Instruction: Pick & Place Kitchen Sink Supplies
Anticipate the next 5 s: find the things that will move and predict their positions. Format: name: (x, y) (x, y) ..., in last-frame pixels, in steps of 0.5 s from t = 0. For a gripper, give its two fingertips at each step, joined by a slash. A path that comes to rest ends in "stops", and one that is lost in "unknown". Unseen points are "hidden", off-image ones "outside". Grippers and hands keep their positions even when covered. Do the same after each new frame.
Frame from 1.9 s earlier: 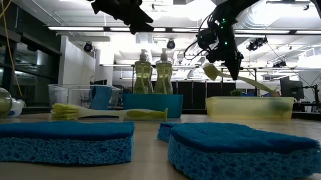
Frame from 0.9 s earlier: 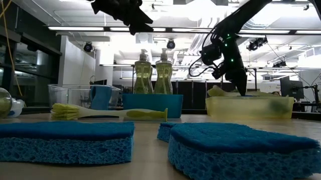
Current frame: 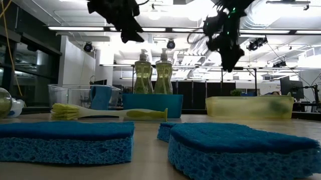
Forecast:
yellow dish brush: (109, 113) (109, 113) (109, 113) (109, 113) (109, 113) (109, 113) (112, 109) (127, 90) (143, 71) (153, 52) (156, 34)
robot's left gripper: (144, 35)/(143, 25) (133, 42)/(130, 31) (114, 59)/(109, 49) (96, 88)/(89, 85) (92, 99)/(85, 99) (89, 105)/(80, 106) (89, 115)/(83, 116) (89, 112)/(87, 112) (108, 92)/(107, 91) (151, 43)/(150, 41) (156, 30)/(156, 28)
robot's right gripper: (226, 73)/(230, 75) (221, 51)/(225, 54) (219, 37)/(222, 42) (221, 24)/(224, 30) (220, 14)/(223, 21) (212, 2)/(215, 12) outside/(213, 8) outside/(214, 7) outside/(220, 3) outside/(224, 0) outside/(244, 6)

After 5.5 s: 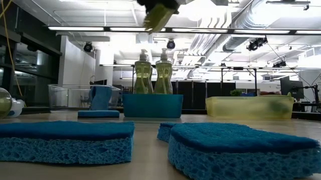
yellow dish brush: (160, 17) (164, 9) (169, 2) (170, 1) (180, 4) (189, 7) (213, 28) (231, 46) (237, 62) (233, 75) (237, 84)
robot's left gripper: (178, 4)/(178, 0) outside outside outside outside outside (158, 3)/outside (157, 19)/(157, 10) (155, 37)/(154, 30) (152, 42)/(152, 34) (152, 42)/(152, 34)
robot's right gripper: outside outside outside outside outside outside outside (245, 28)/(248, 28) (238, 48)/(242, 49) (240, 68)/(244, 68) (249, 76)/(254, 75)

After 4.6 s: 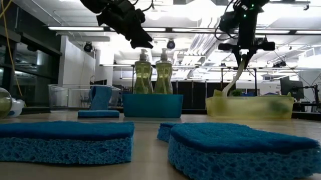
yellow dish brush: (232, 78) (238, 85) (228, 100) (226, 102) stops
robot's left gripper: (152, 42)/(152, 34) (152, 42)/(152, 35) (152, 42)/(152, 35) (152, 42)/(151, 35) (150, 43)/(150, 35) (135, 39)/(136, 31) (103, 58)/(103, 50) (72, 90)/(82, 87) (73, 101)/(86, 98) (79, 101)/(92, 99) (76, 101)/(91, 99)
robot's right gripper: (240, 70)/(244, 70) (250, 76)/(254, 76) (247, 76)/(257, 75) (240, 75)/(251, 74) (222, 58)/(231, 60) (218, 46)/(226, 48) (214, 40)/(222, 43) (213, 35)/(221, 38) (212, 33)/(220, 36) (212, 32)/(220, 36) (212, 30)/(220, 34)

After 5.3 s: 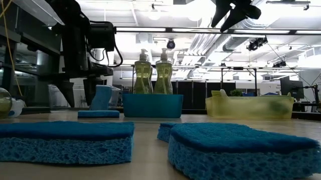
blue sponge: (98, 114) (99, 114) (99, 113) (99, 112) (94, 113) (91, 89) (88, 59) (86, 55) (88, 67) (91, 74) (92, 80)
robot's left gripper: (74, 101)/(89, 100) (68, 112)/(84, 109) (71, 112)/(85, 110) (83, 110)/(84, 110) (82, 109)/(82, 109) (77, 83)/(77, 83) (73, 44)/(73, 44) (77, 39)/(77, 39) (82, 51)/(82, 51) (88, 61)/(88, 61) (91, 68)/(91, 68)

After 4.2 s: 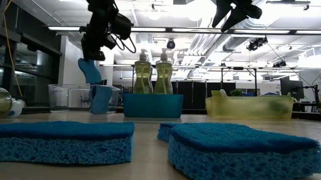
blue sponge: (90, 71) (91, 76) (92, 82) (91, 88) (87, 94) (84, 98) stops
robot's left gripper: (84, 55)/(84, 55) (90, 65)/(90, 65) (91, 68)/(91, 68) (90, 68)/(90, 68) (90, 71)/(90, 72) (91, 72)/(92, 75) (88, 65)/(90, 68) (82, 53)/(84, 55) (84, 39)/(86, 39) (96, 18)/(97, 16) (93, 2)/outside
robot's right gripper: (212, 28)/(221, 32) (212, 28)/(221, 32) (212, 28)/(221, 32) (213, 28)/(221, 32) (212, 28)/(221, 32) (212, 28)/(221, 32) (212, 28)/(221, 32) (213, 28)/(221, 32) (213, 28)/(220, 33) (201, 4)/(206, 14) outside/(181, 15)

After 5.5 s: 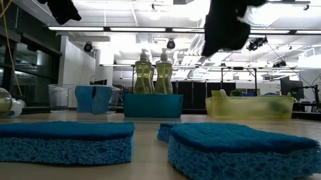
blue sponge: (237, 150) (237, 150) (237, 150) (238, 142) (202, 138) (144, 66) (120, 40) (118, 41) (118, 43) (121, 46) (122, 47)
robot's left gripper: (79, 11)/(76, 5) (77, 13)/(74, 7) (77, 13)/(75, 7) (78, 13)/(75, 7) (77, 13)/(75, 7) (78, 14)/(76, 7) (93, 6)/outside (106, 14)/outside (110, 24)/(111, 9) (114, 29)/(116, 17) (114, 23)/(114, 22)
robot's right gripper: (205, 27)/(202, 53) (216, 113)/(211, 119) (213, 135)/(210, 136) (213, 137)/(213, 137) (196, 117)/(196, 117) (159, 51)/(159, 51) (134, 27)/(134, 27) (126, 27)/(126, 27) (125, 27)/(125, 27) (127, 31)/(127, 31) (127, 31)/(127, 31)

